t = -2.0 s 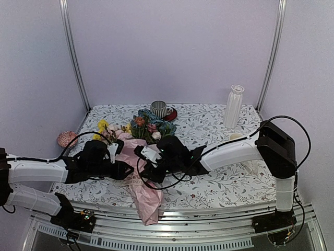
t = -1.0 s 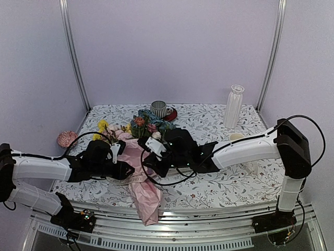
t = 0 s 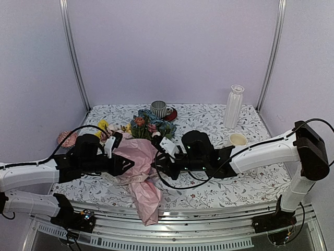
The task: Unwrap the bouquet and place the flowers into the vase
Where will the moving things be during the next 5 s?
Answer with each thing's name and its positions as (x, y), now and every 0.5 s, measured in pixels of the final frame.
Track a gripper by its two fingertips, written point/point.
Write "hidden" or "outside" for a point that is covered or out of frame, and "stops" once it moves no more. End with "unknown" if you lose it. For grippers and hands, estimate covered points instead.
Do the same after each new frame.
robot's left gripper: (129, 162)/(134, 164) (134, 166)/(136, 167) (135, 172)/(137, 173) (137, 171)/(140, 172) (136, 162)/(139, 164) (130, 165)/(134, 168) (134, 175)/(138, 178) (134, 181)/(140, 185) (129, 169)/(136, 173) (132, 169)/(137, 172) (135, 175)/(141, 178)
robot's right gripper: (151, 166)/(154, 161) (154, 159)/(157, 155) (152, 166)/(154, 163) (153, 165)/(156, 162) (154, 168)/(156, 164) (146, 172)/(147, 168) (143, 166)/(145, 164) (148, 167)/(150, 164) (143, 162)/(145, 157) (145, 165)/(147, 160) (145, 166)/(148, 161)

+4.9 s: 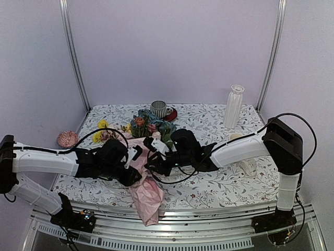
cream printed ribbon: (178, 170) (176, 170) (175, 171) (174, 172) (173, 173) (173, 173) (172, 173) stops
robot's left gripper: (135, 174)/(141, 178) (132, 171)/(133, 171) (122, 166)/(122, 166) (121, 167)/(121, 167) (123, 169)/(123, 169) (124, 168)/(124, 168) (120, 167)/(120, 167) (112, 169)/(112, 169) (106, 168)/(111, 168) (120, 165)/(129, 167) (127, 168)/(138, 173)
robot's right gripper: (145, 166)/(148, 161) (147, 166)/(150, 160) (147, 165)/(150, 160) (146, 171)/(148, 166) (142, 171)/(144, 166) (138, 175)/(140, 171) (148, 168)/(149, 167) (153, 161)/(154, 160) (161, 155)/(163, 153) (153, 162)/(156, 159) (145, 170)/(147, 166)

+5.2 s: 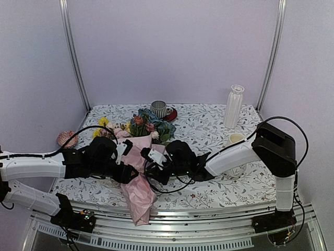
robot's left gripper: (127, 169)/(138, 174) (126, 169)/(136, 174) (116, 158)/(123, 160) (123, 159)/(133, 163) (130, 168)/(140, 174) (128, 165)/(136, 169) (129, 168)/(129, 168) (122, 162)/(129, 165) (126, 167)/(134, 171) (125, 163)/(133, 166) (120, 162)/(124, 163)

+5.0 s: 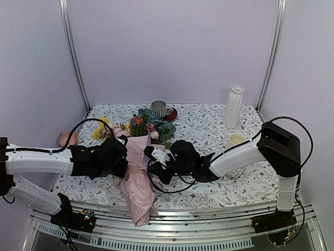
cream printed ribbon: (168, 174) (168, 174) (168, 174) (168, 172) (168, 171) (167, 167) (167, 166) (167, 167) (168, 167) (167, 168) (167, 170)
robot's left gripper: (121, 162)/(125, 164) (109, 159)/(111, 159) (114, 161)/(119, 162) (107, 162)/(111, 162) (110, 156)/(111, 156) (114, 144)/(114, 144) (125, 132)/(137, 136) (130, 152)/(142, 159) (132, 165)/(141, 170) (125, 161)/(125, 161) (115, 159)/(115, 159)
robot's right gripper: (148, 170)/(149, 169) (148, 170)/(149, 169) (148, 170)/(149, 169) (148, 170)/(149, 169) (148, 170)/(149, 169) (148, 169)/(148, 168) (148, 169)/(148, 168) (148, 169)/(148, 168) (148, 169)/(148, 168) (148, 169)/(149, 168) (156, 161)/(158, 159)

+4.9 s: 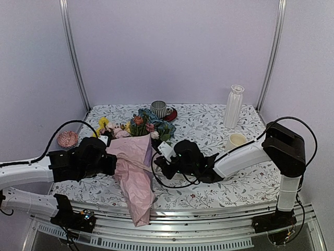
robot's left gripper: (116, 160)/(116, 160) (115, 163)/(115, 163) (117, 162)/(117, 162) (124, 159)/(124, 159) (126, 158)/(126, 158) (127, 156)/(127, 156) (125, 160)/(125, 160) (124, 161)/(124, 161) (120, 160)/(120, 160) (118, 162)/(118, 162) (117, 162)/(117, 162)
robot's right gripper: (155, 161)/(157, 159) (152, 165)/(155, 161) (150, 170)/(152, 165) (139, 169)/(140, 163) (135, 168)/(137, 161) (139, 172)/(142, 163) (140, 177)/(143, 169) (142, 174)/(143, 173) (163, 153)/(163, 153) (198, 169)/(198, 169) (194, 172)/(204, 169)

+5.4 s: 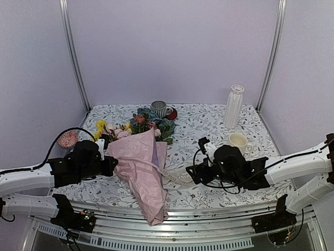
cream printed ribbon: (163, 172) (163, 172) (164, 172) (166, 173) (168, 174) (172, 174) (173, 175) stops
robot's left gripper: (117, 161)/(117, 161) (117, 162)/(117, 162) (115, 161)/(118, 162) (106, 154)/(123, 155) (101, 162)/(116, 158) (107, 161)/(119, 155) (111, 160)/(122, 155) (116, 158)/(126, 154) (111, 149)/(123, 145) (104, 149)/(115, 146) (110, 148)/(121, 147)
robot's right gripper: (187, 169)/(204, 161) (185, 174)/(198, 165) (194, 166)/(210, 160) (208, 163)/(225, 162) (215, 163)/(230, 166) (225, 165)/(240, 169) (227, 170)/(241, 175) (231, 170)/(232, 170) (223, 147)/(224, 147) (224, 140)/(227, 141) (223, 148)/(242, 154)

